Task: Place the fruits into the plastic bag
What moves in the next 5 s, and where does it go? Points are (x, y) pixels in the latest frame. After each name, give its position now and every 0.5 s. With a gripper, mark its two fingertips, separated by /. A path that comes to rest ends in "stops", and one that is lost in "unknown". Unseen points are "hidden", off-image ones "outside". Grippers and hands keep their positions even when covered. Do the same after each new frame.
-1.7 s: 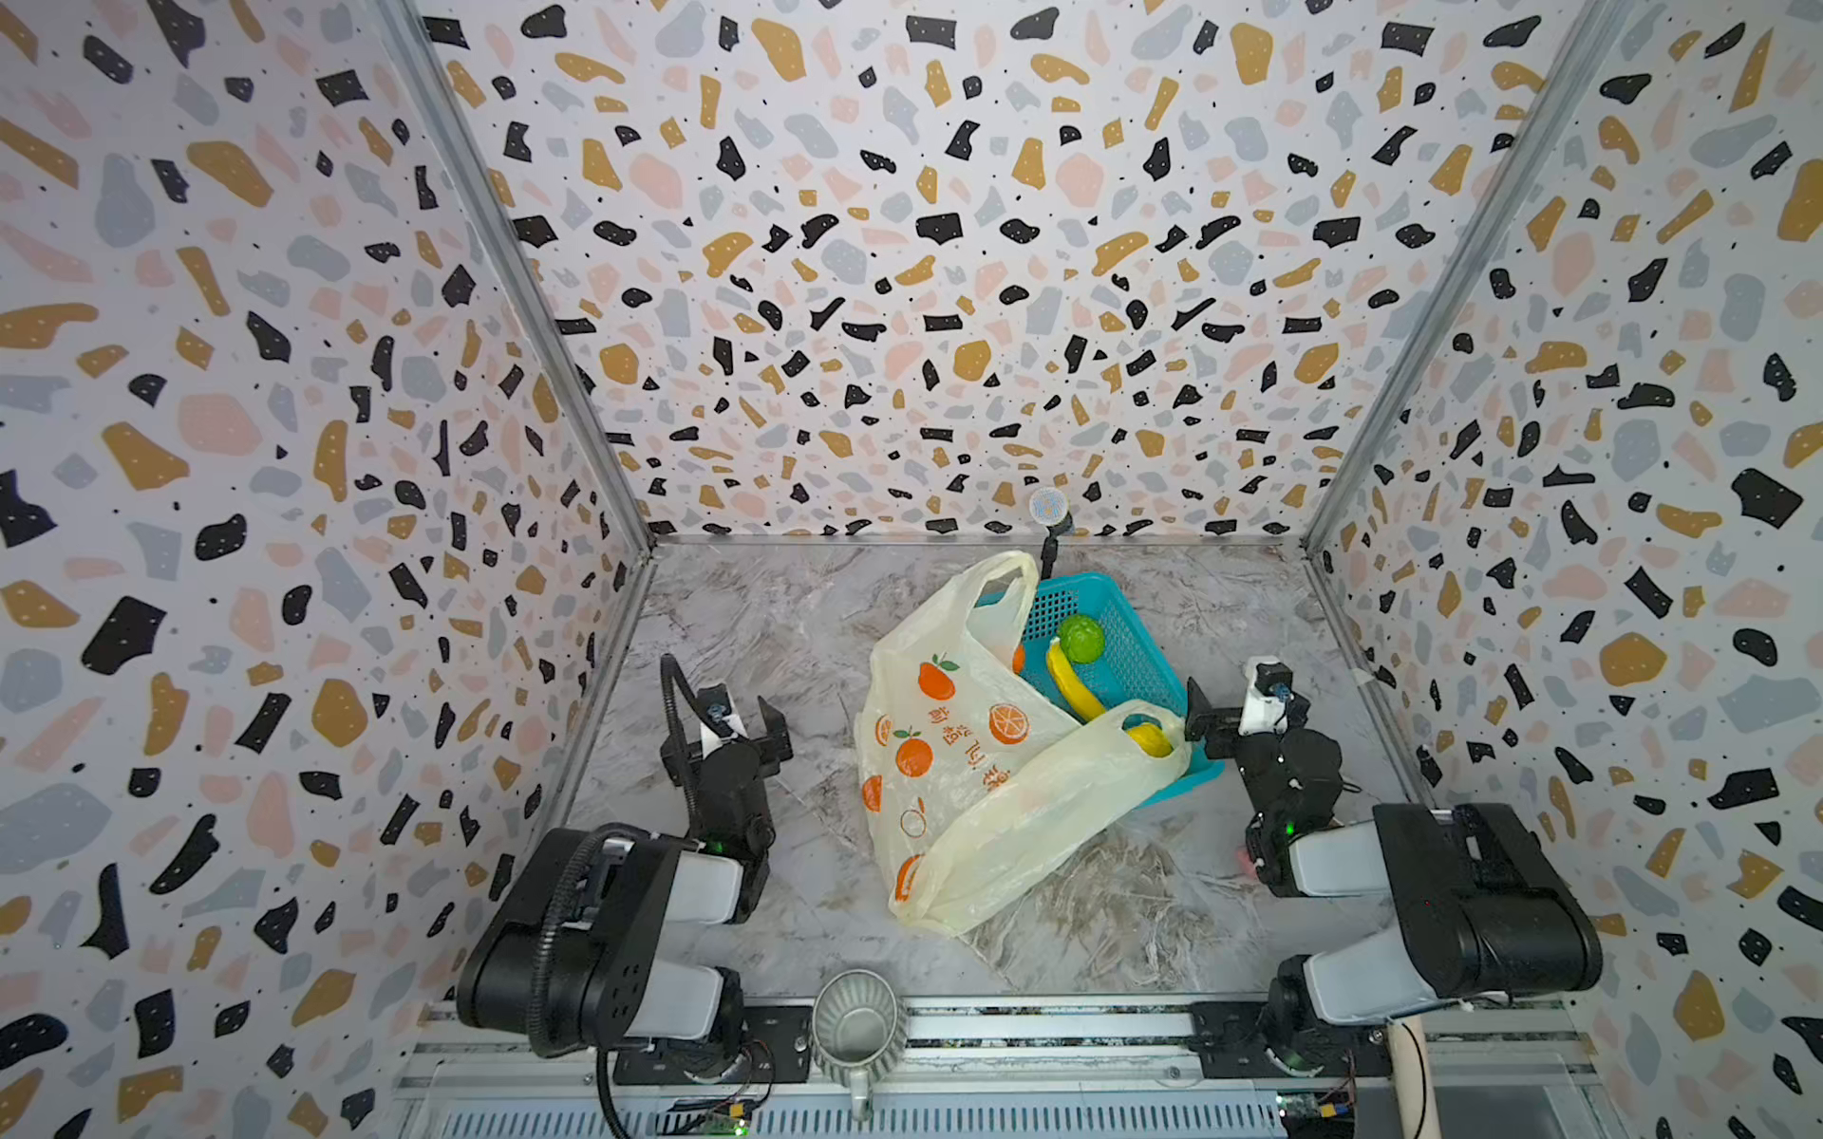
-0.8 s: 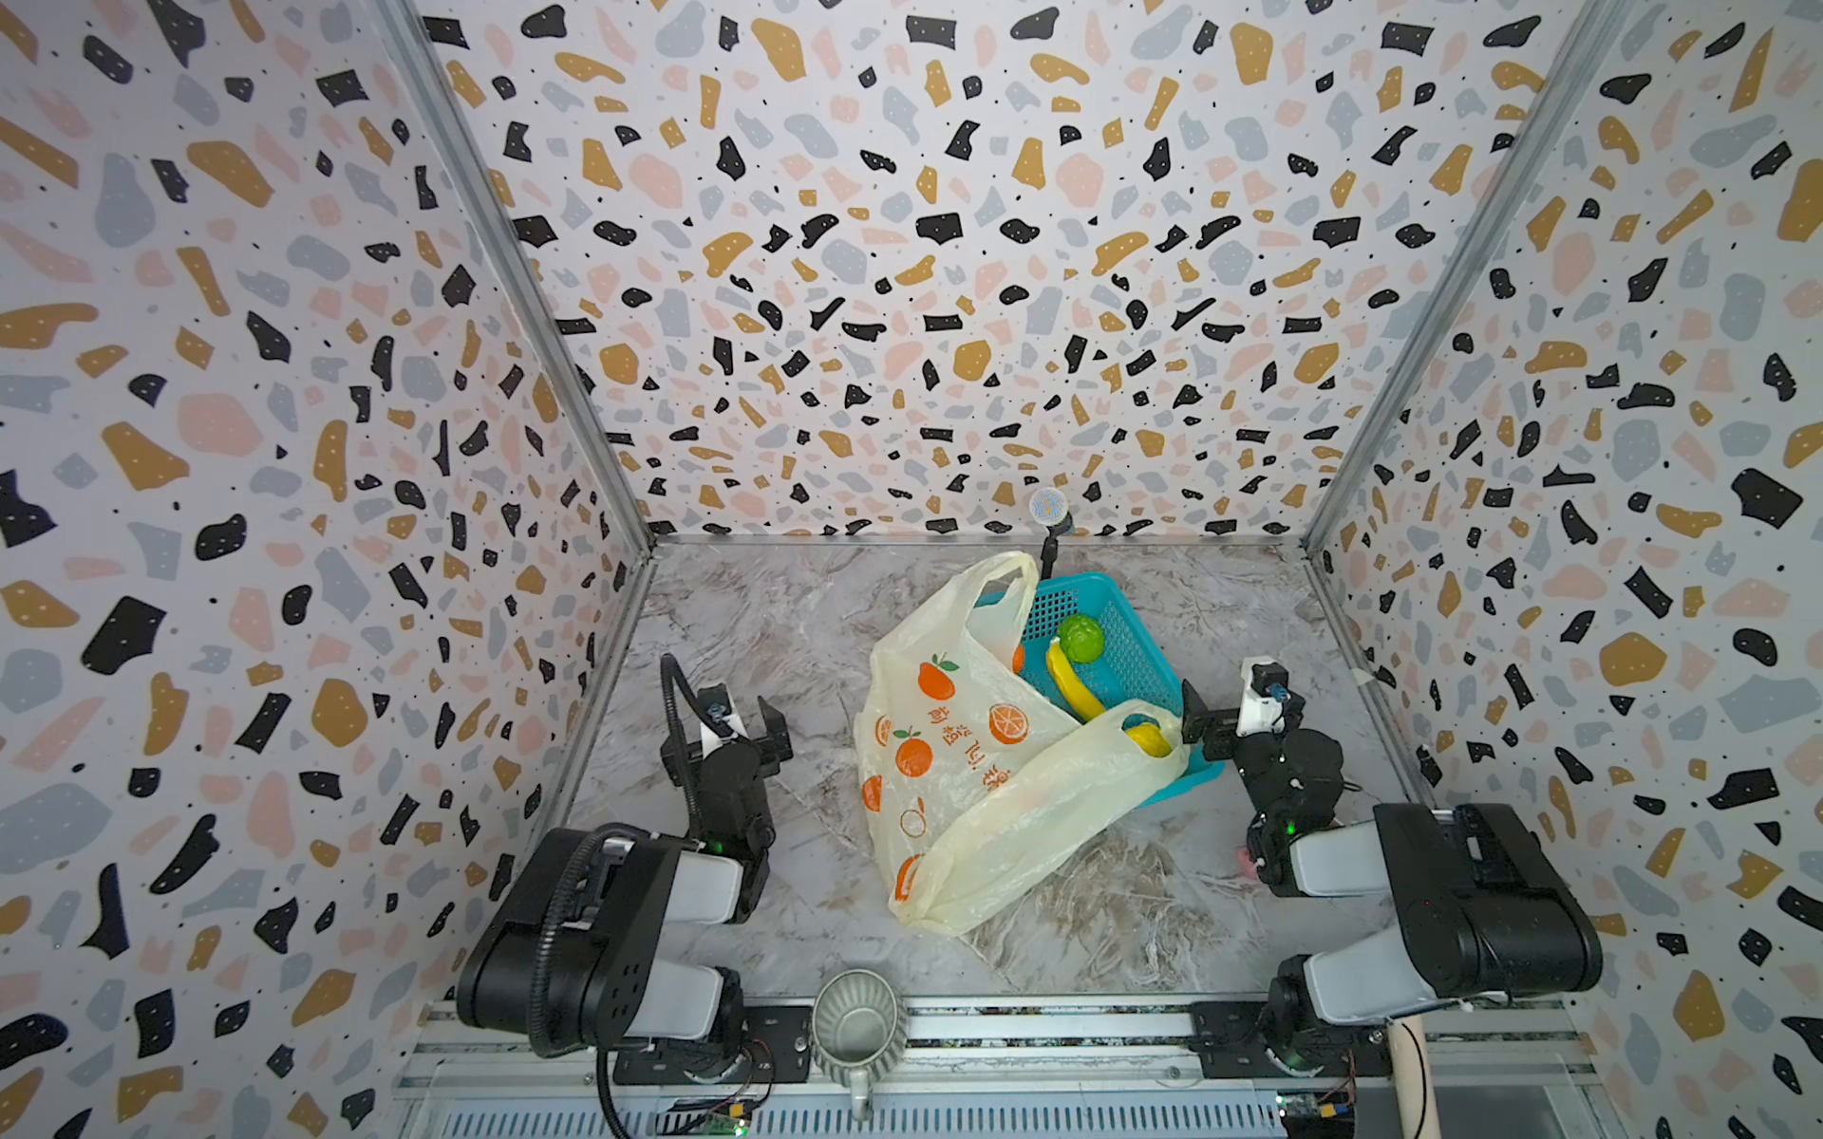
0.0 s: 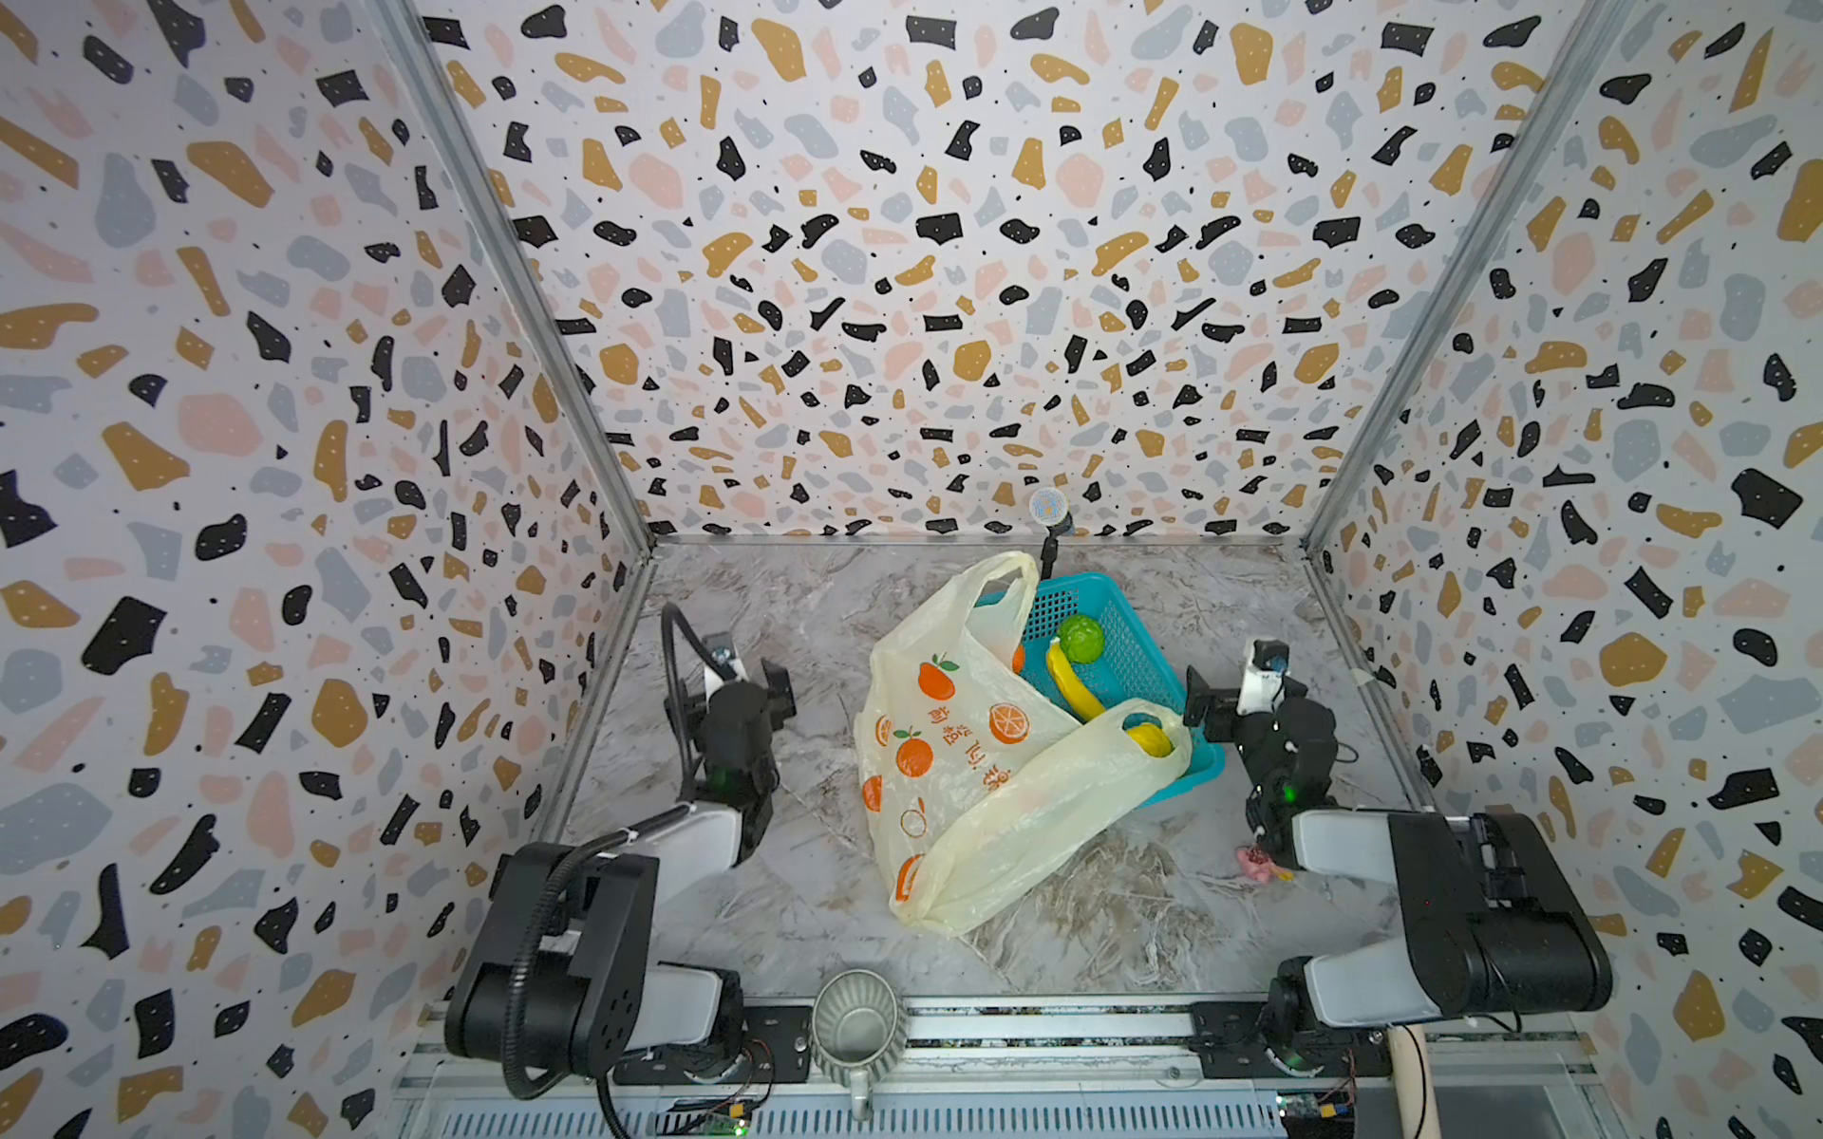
cream plastic bag with orange print: (983, 755) (983, 755) (983, 755) (984, 756) (987, 754) (964, 735) (943, 751) (941, 752) (946, 744) (955, 718) (942, 706)
robot's left gripper: (687, 682)/(763, 663) (845, 628)/(919, 614) (956, 653)/(1029, 647) (973, 670)/(1009, 669) (989, 649)/(992, 649) (901, 639)/(904, 639) (902, 632)/(905, 633) (905, 639)/(908, 640) (905, 658)/(908, 659) (876, 655)/(926, 671) (869, 651)/(945, 661)
robot's right gripper: (1195, 668)/(1266, 669) (1166, 632)/(1229, 653) (1133, 660)/(1198, 667) (1134, 665)/(1200, 670) (1133, 658)/(1199, 662) (1117, 616)/(1179, 613) (1080, 657)/(1136, 647) (1003, 679)/(1047, 651) (1014, 601)/(1015, 600) (991, 577)/(992, 576) (961, 572)/(963, 571)

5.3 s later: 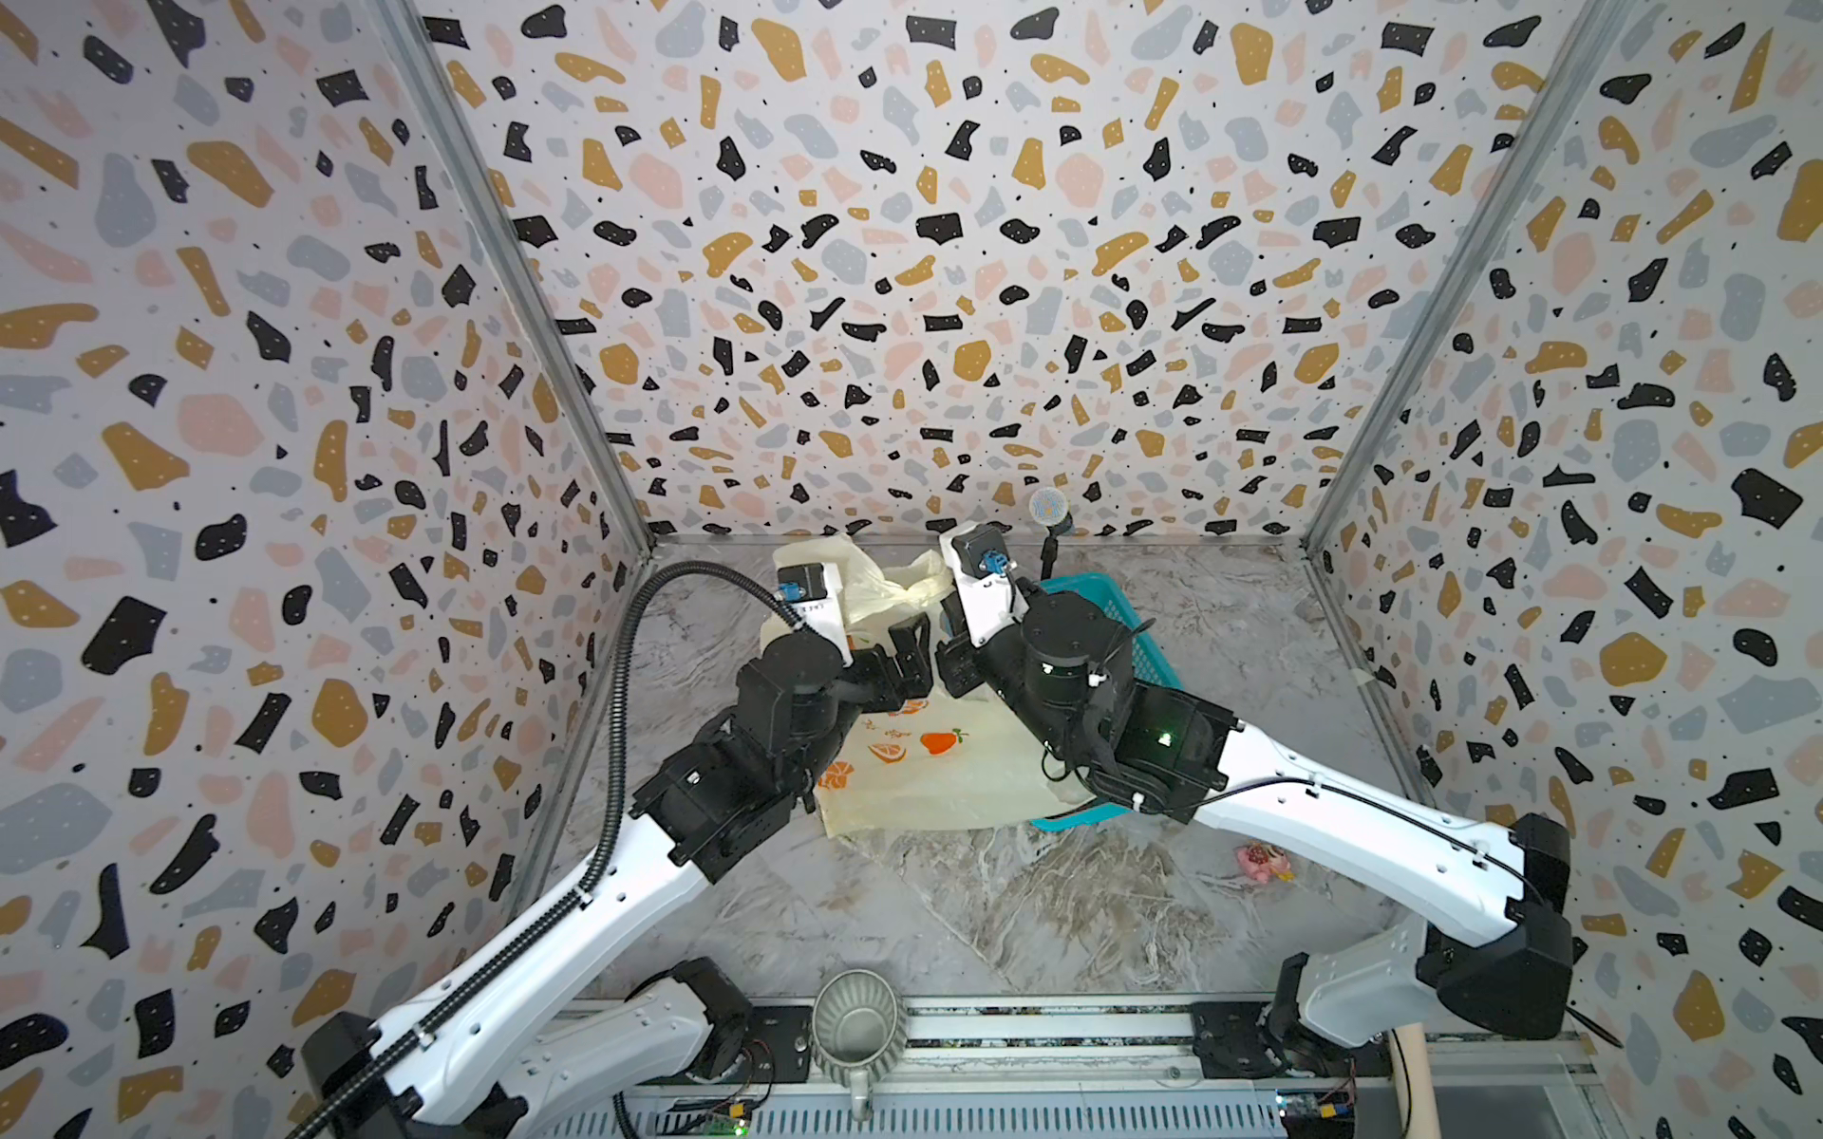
cream plastic bag with orange print: (929, 700) (959, 695) (972, 705) (963, 726) (937, 740) (928, 741) (923, 744) (923, 755) (923, 755) (912, 773) (909, 775)
green-yellow mango: hidden hidden hidden (1085, 755) (1085, 755) (1086, 754) (1088, 744) (1046, 639) (963, 706) hidden (817, 866)
robot's left gripper: (845, 629)/(927, 620) (885, 653)/(888, 653) (905, 642)/(907, 642) (889, 657)/(891, 656) (881, 657)/(883, 657) (874, 656)/(876, 655) (873, 660)/(875, 659) (888, 662)/(890, 661) (894, 659)/(896, 658) (903, 675)/(905, 674) (904, 674)/(906, 673)
robot's right gripper: (939, 579)/(940, 578) (986, 549)/(987, 548) (1050, 547)/(1051, 547) (1101, 631)/(1138, 638) (1071, 705)/(1109, 704) (1064, 748)/(1105, 744) (1066, 744)/(1093, 741) (1022, 655)/(1044, 647) (943, 716)/(961, 703) (882, 745)/(910, 726) (996, 677)/(1033, 663)

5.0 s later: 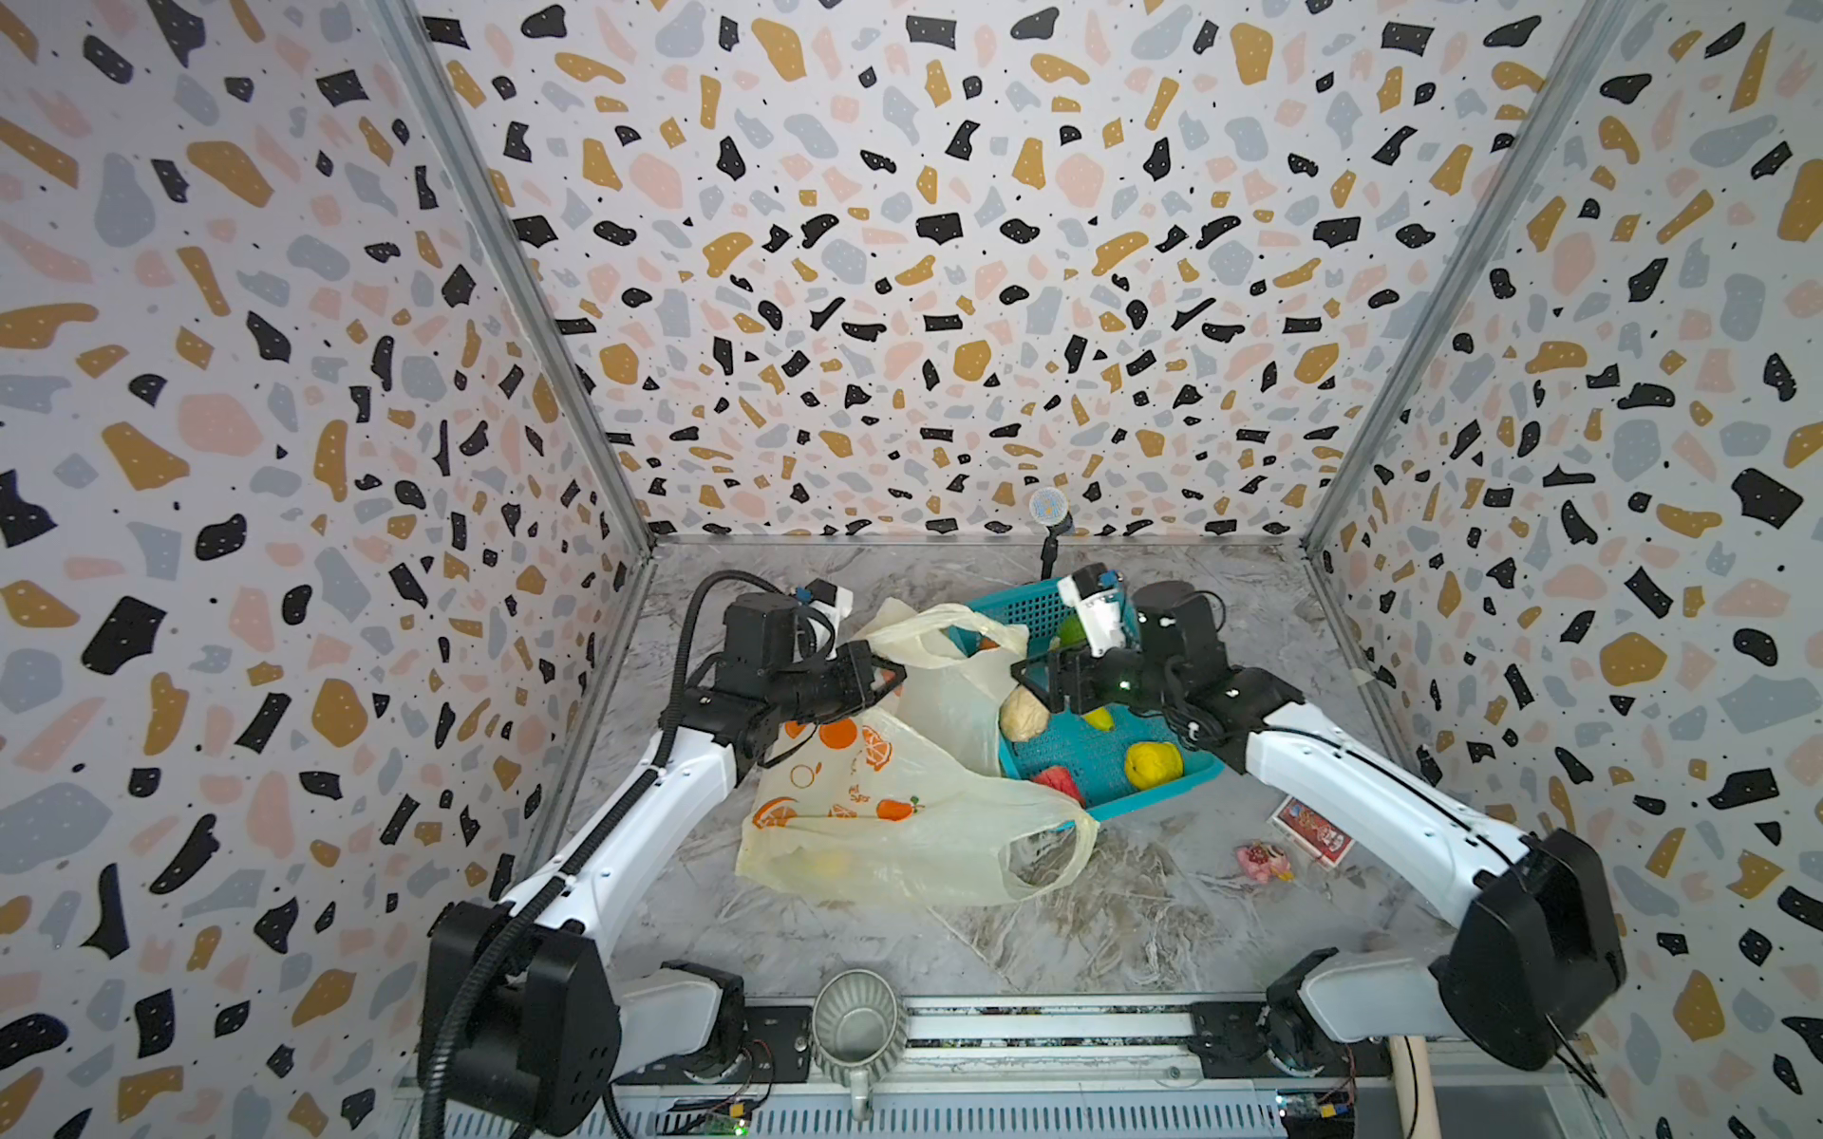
red strawberry: (1054, 792) (1054, 792) (1052, 778) (1016, 718) (920, 718) hidden hidden hidden hidden hidden hidden
yellow lemon: (1151, 763) (1151, 763) (1151, 763) (1151, 763) (1151, 763) (1151, 763) (1151, 763) (1148, 765) (1127, 762) (1025, 720) hidden
robot's right gripper: (1009, 672)/(1047, 660) (1028, 762)/(1074, 751) (1043, 787)/(1067, 780) (993, 721)/(1018, 707) (884, 728)/(907, 715) (888, 722)/(918, 701) (1076, 677)/(1126, 676) (1110, 747)/(1164, 745) (1114, 768)/(1142, 766) (985, 718)/(1012, 707) (871, 735)/(908, 715)

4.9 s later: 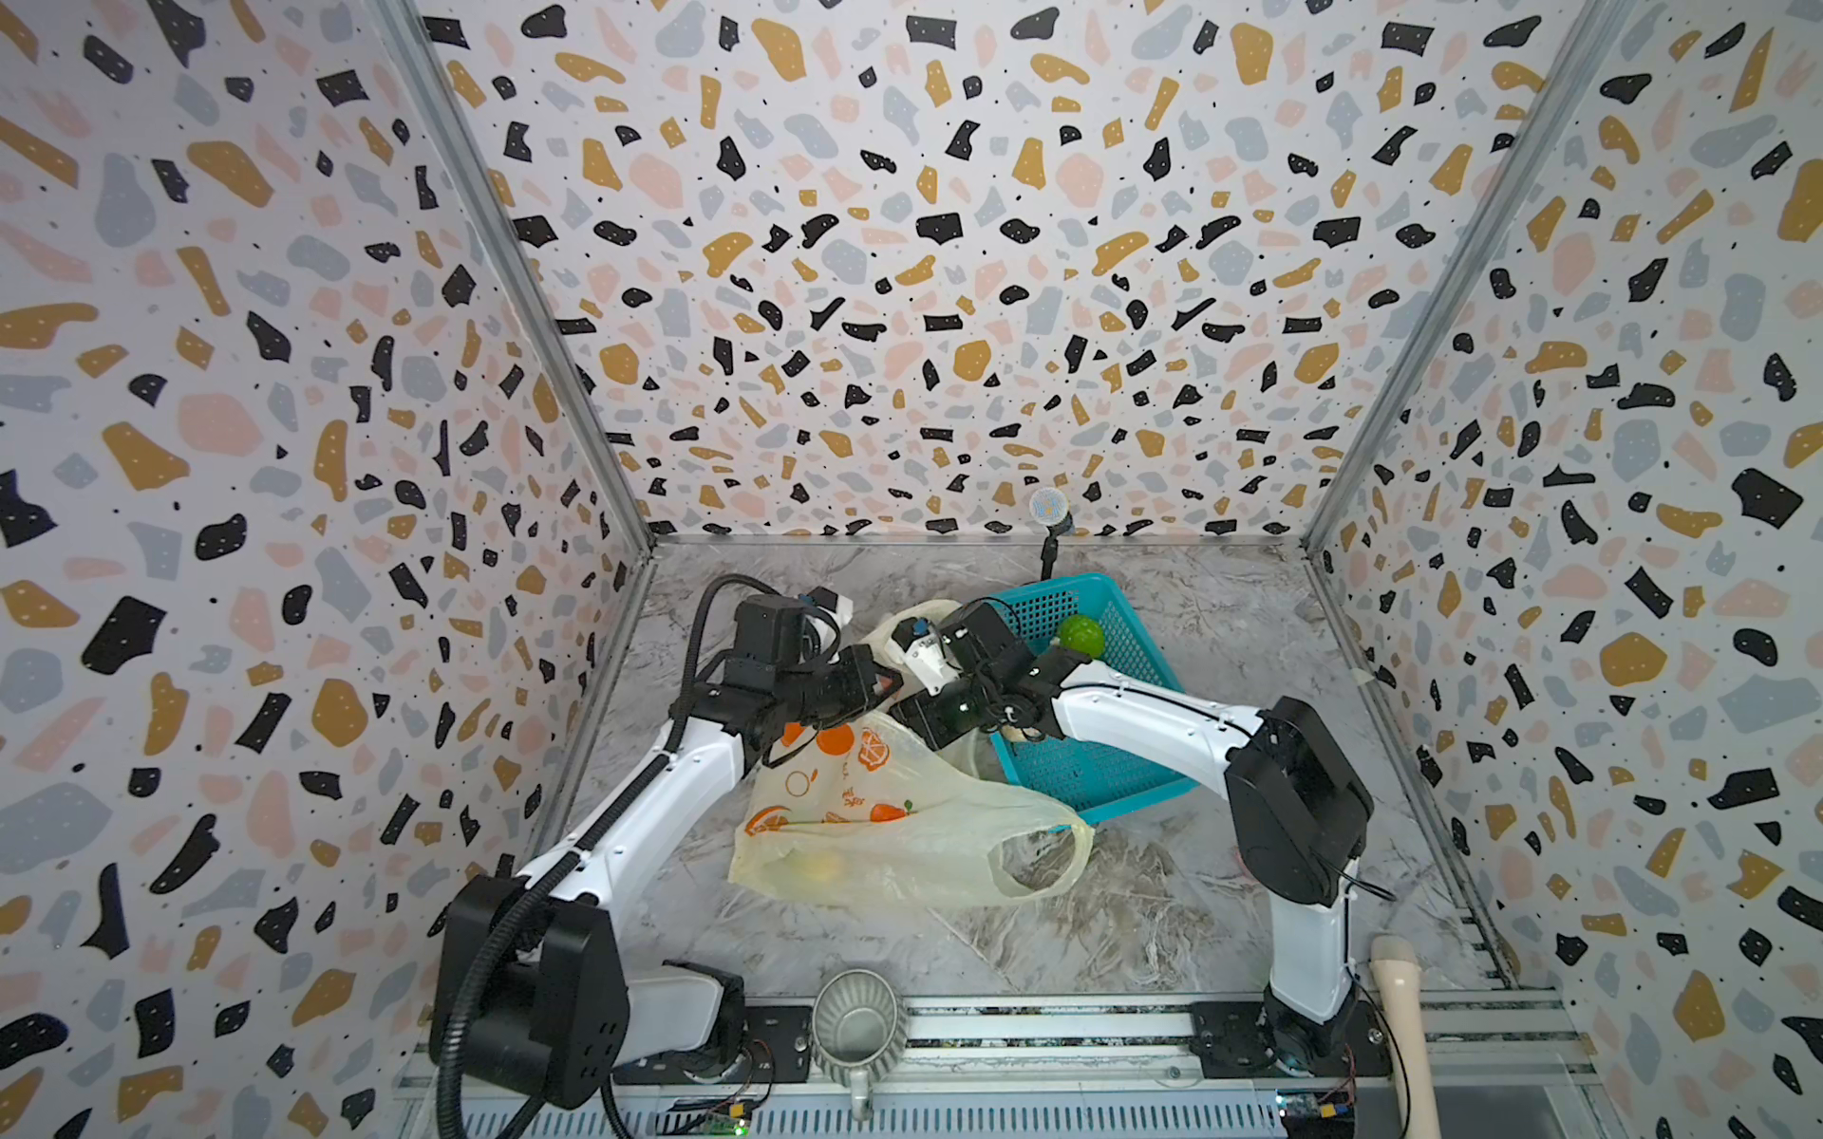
yellow banana: hidden (1074, 683) (1075, 683) (1076, 683) (1066, 679) (967, 732) hidden hidden hidden hidden hidden
robot's right gripper: (875, 738)/(912, 718) (971, 690)/(1012, 674) (1068, 704)/(1111, 706) (1079, 720)/(1097, 720) (1083, 712)/(1097, 711) (985, 784)/(996, 775) (885, 806)/(900, 789) (930, 767)/(962, 736) (1047, 695)/(1091, 689) (1004, 710)/(1045, 707) (1014, 710)/(1041, 708)

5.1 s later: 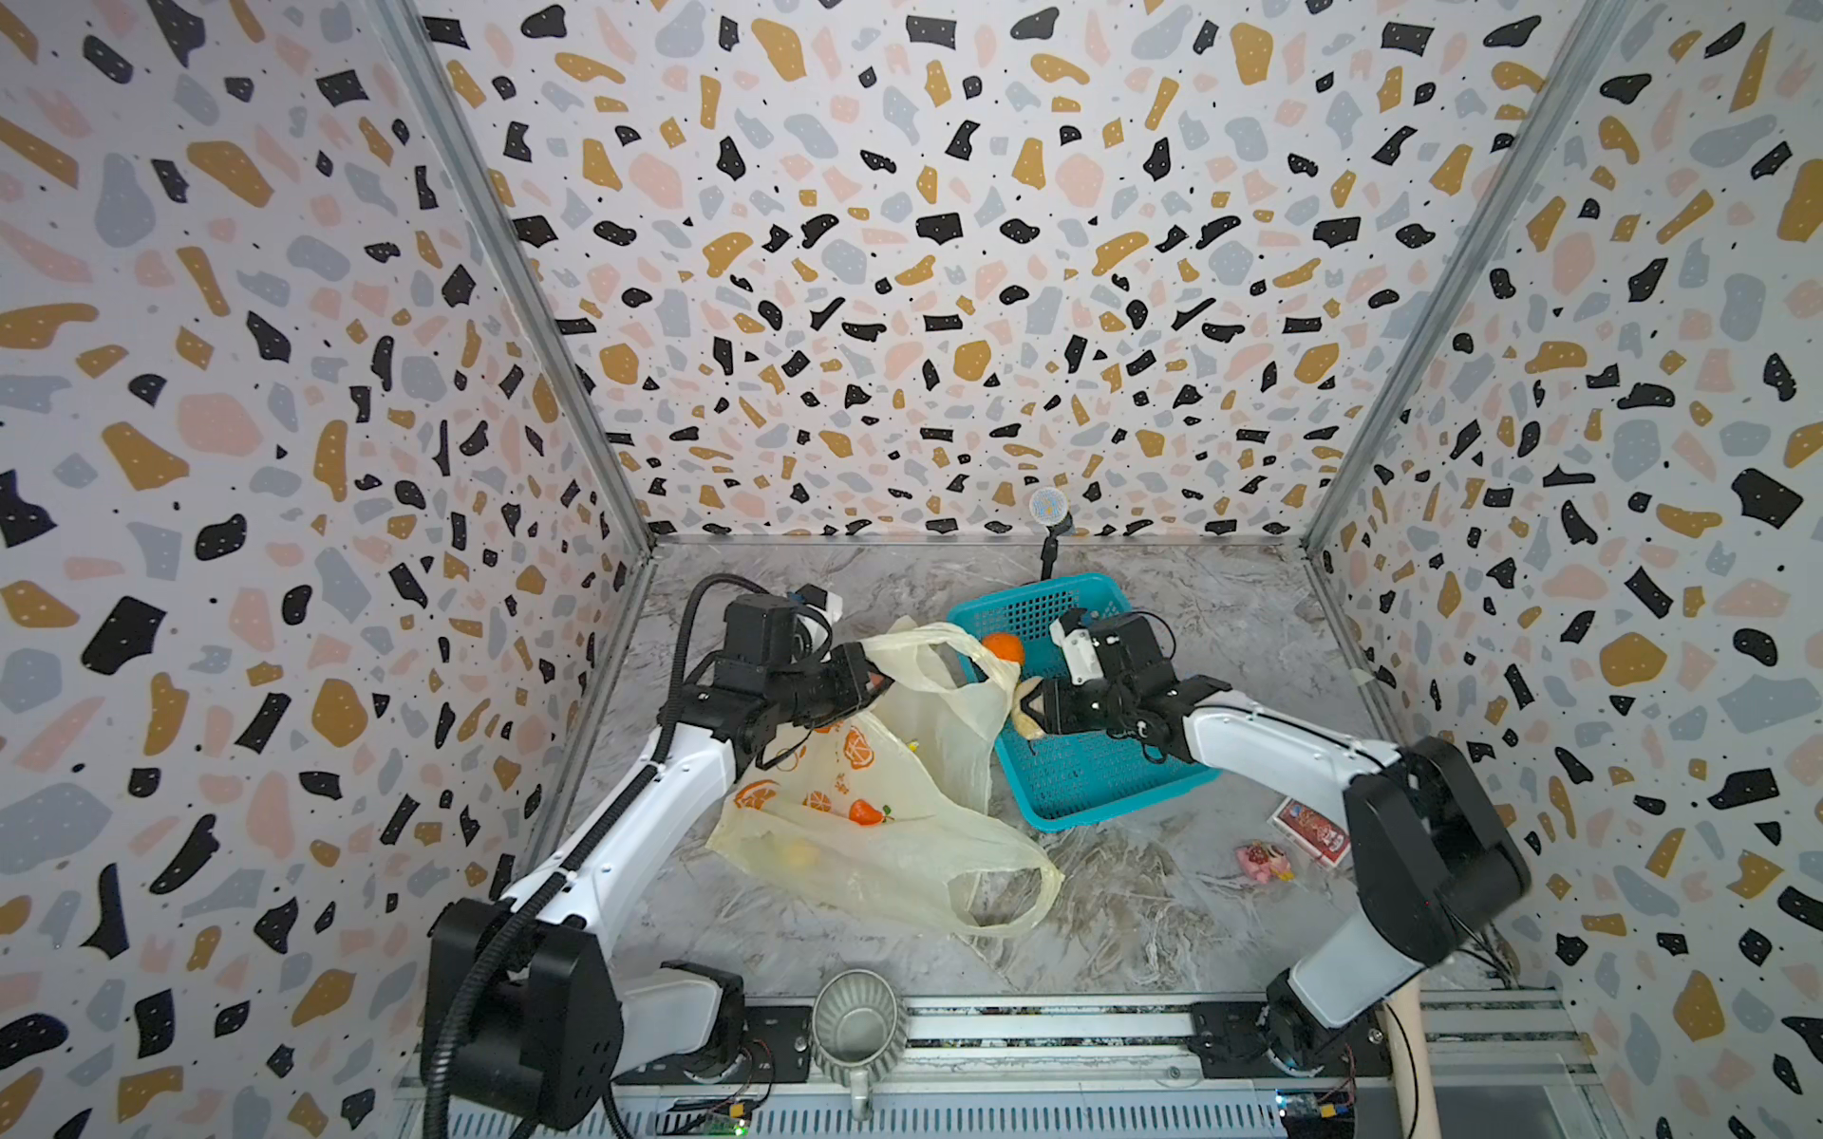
beige pear: (1028, 706) (1009, 717) (1013, 706) (1017, 695) (999, 780) (971, 809) hidden (929, 743) (940, 755) stops
robot's right gripper: (1023, 705)/(1050, 702) (974, 758)/(992, 741) (920, 740)/(940, 726) (1009, 698)/(1033, 682) (1005, 782)/(1026, 762) (939, 792)/(959, 772) (904, 691)/(940, 668) (1024, 658)/(1065, 652) (990, 681)/(1029, 681) (999, 692)/(1020, 692) (1012, 699)/(1031, 692)

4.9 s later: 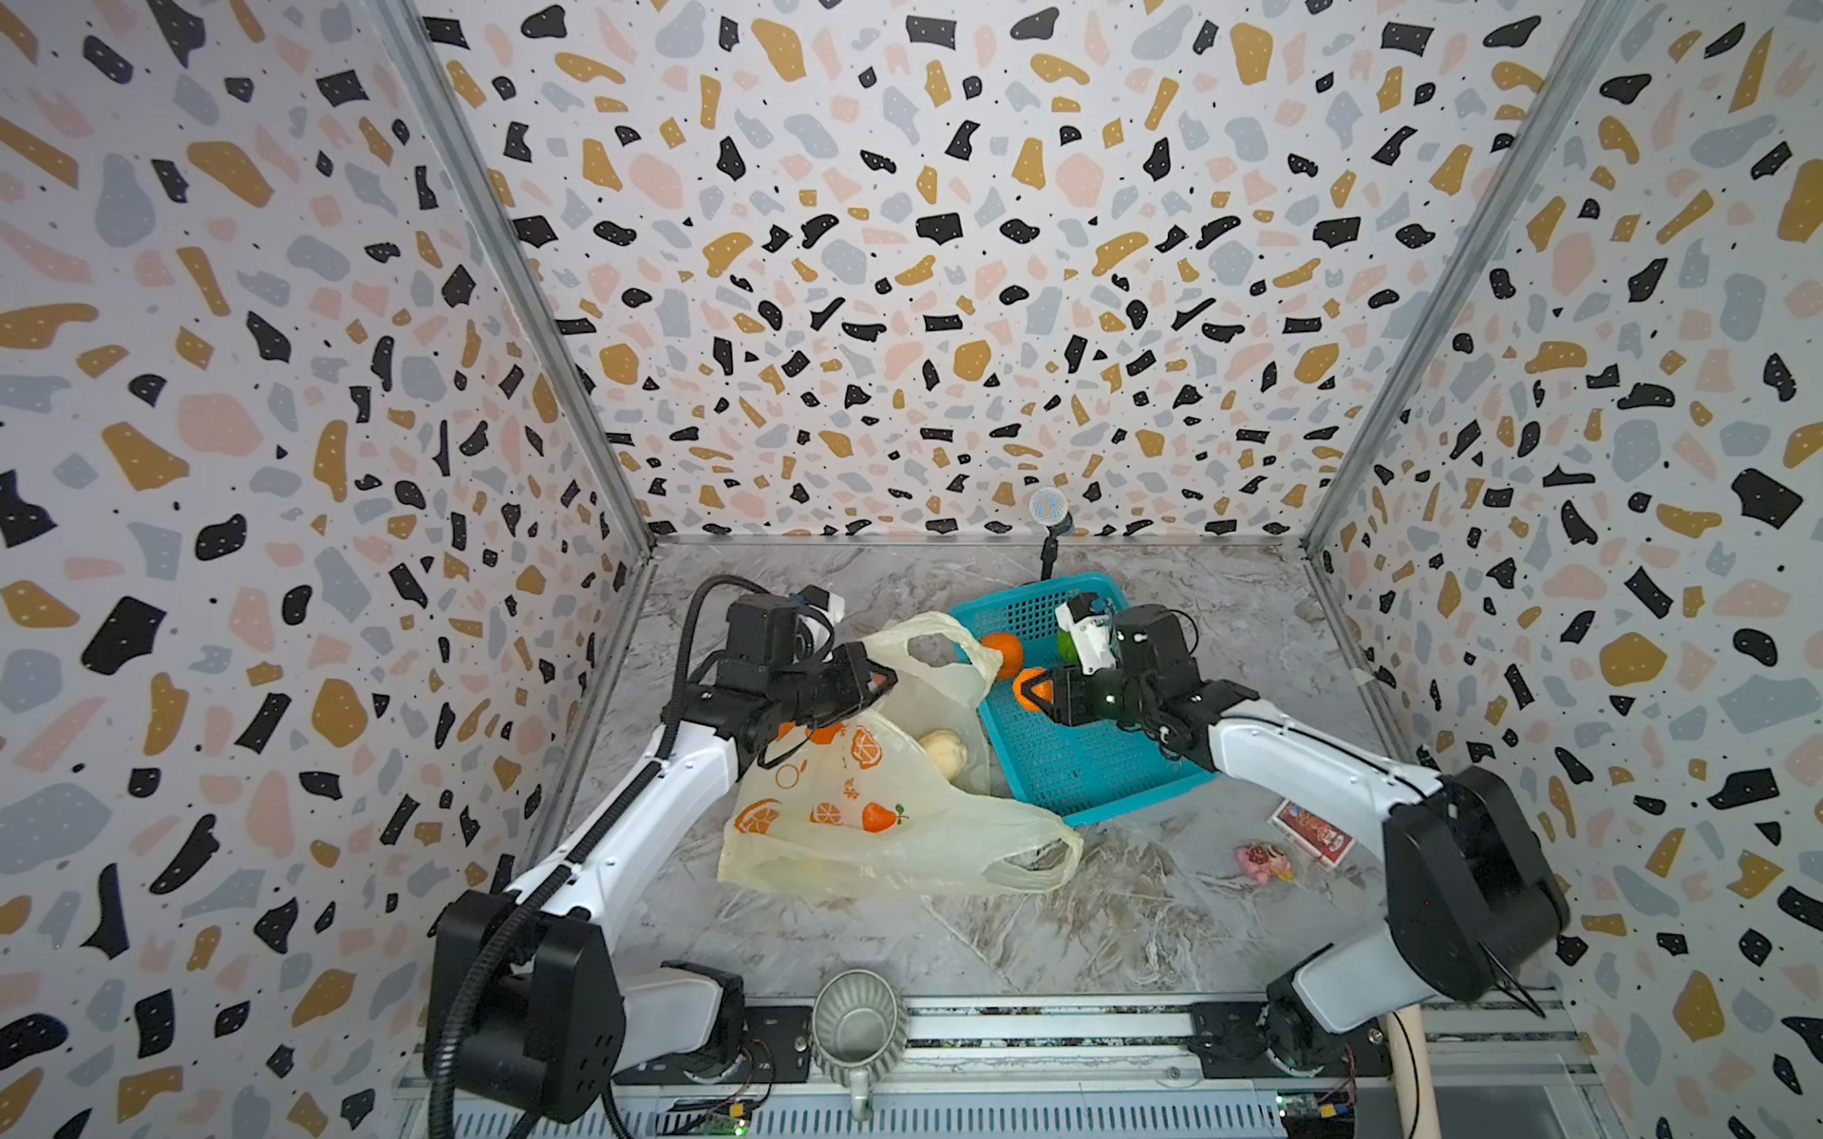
small orange: (1034, 692) hidden (857, 871) stops
robot's right gripper: (1022, 689)/(1042, 686) (906, 780)/(921, 764) (919, 774)/(950, 742) (1041, 635)/(1087, 634) (1054, 642)/(1100, 646) (1053, 641)/(1091, 646) (1010, 685)/(1042, 676) (857, 779)/(878, 753) (923, 739)/(952, 709) (1007, 641)/(1048, 638) (982, 648)/(1018, 652)

